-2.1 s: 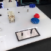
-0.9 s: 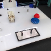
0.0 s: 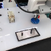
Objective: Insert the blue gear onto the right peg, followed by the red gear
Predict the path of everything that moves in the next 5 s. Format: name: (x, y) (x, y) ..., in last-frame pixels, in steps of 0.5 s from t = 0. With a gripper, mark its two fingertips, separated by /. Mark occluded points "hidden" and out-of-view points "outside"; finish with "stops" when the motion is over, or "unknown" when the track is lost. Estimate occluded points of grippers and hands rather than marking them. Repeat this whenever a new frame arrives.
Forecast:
blue gear: (35, 21) (35, 21) (35, 21) (36, 21) (36, 21) (37, 20) (40, 18) (41, 18) (40, 20) (37, 23) (34, 27)
robot gripper: (36, 20)/(48, 17) (33, 23)/(45, 20) (32, 23)/(43, 21) (32, 23)/(42, 21) (33, 22)/(41, 20) (33, 22)/(41, 20) (35, 20)/(44, 18) (36, 19)/(46, 17) (34, 22)/(44, 19) (31, 25)/(42, 23) (28, 29)/(39, 27)

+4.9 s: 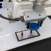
blue gear: (34, 26) (31, 29) (32, 28) (32, 28) (32, 28) (32, 28) (32, 28) (32, 29) (32, 28) (33, 28) (32, 29)
robot gripper: (29, 28)/(40, 26) (26, 30)/(37, 28) (26, 30)/(37, 28) (27, 30)/(37, 28) (27, 30)/(37, 28) (27, 30)/(37, 28) (27, 29)/(38, 27) (27, 30)/(37, 28) (27, 30)/(37, 28) (27, 29)/(38, 27) (26, 30)/(37, 28)

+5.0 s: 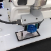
blue gear: (32, 29) (32, 29) (32, 28) (32, 29) (32, 29) (33, 28) (33, 27) (32, 28) (32, 28) (33, 29) (33, 29)
robot gripper: (26, 30)/(37, 28) (27, 30)/(37, 28) (27, 30)/(37, 28) (27, 31)/(37, 29) (27, 31)/(38, 29) (28, 30)/(38, 28) (27, 29)/(38, 27) (26, 30)/(37, 28) (27, 30)/(37, 28) (28, 31)/(39, 29) (28, 31)/(39, 29)

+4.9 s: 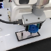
blue gear: (33, 29) (33, 29) (32, 29) (32, 29) (33, 26) (32, 27) (31, 28) (31, 29) (32, 28) (32, 29) (32, 31)
robot gripper: (28, 31)/(39, 29) (27, 31)/(38, 29) (27, 31)/(38, 29) (27, 31)/(38, 29) (27, 28)/(38, 25) (26, 29)/(37, 27) (26, 30)/(37, 28) (26, 30)/(37, 28) (27, 30)/(37, 28) (27, 31)/(38, 29) (27, 33)/(37, 31)

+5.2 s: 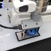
red gear: hidden hidden hidden hidden (37, 16) (37, 16) (37, 16) (37, 16) (37, 16) (38, 16) (39, 15)
robot gripper: (27, 33)/(37, 31) (27, 34)/(37, 32) (26, 33)/(40, 30) (26, 27)/(41, 24) (28, 21)/(42, 18) (32, 17)/(44, 15) (33, 16)/(44, 15) (33, 17)/(44, 15) (33, 18)/(43, 16) (35, 18)/(43, 16) (36, 17)/(42, 16)

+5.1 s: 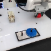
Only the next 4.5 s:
red gear: (39, 15) (40, 12) (41, 10) (41, 11) (41, 13) (40, 18) (38, 23) (37, 27) (35, 29) (35, 29)
robot gripper: (36, 17)/(42, 16) (37, 14)/(43, 13) (37, 12)/(44, 11) (37, 13)/(44, 12) (37, 15)/(45, 14) (36, 20)/(44, 19) (34, 25)/(43, 24) (33, 30)/(41, 28) (31, 31)/(39, 30) (31, 32)/(39, 30)

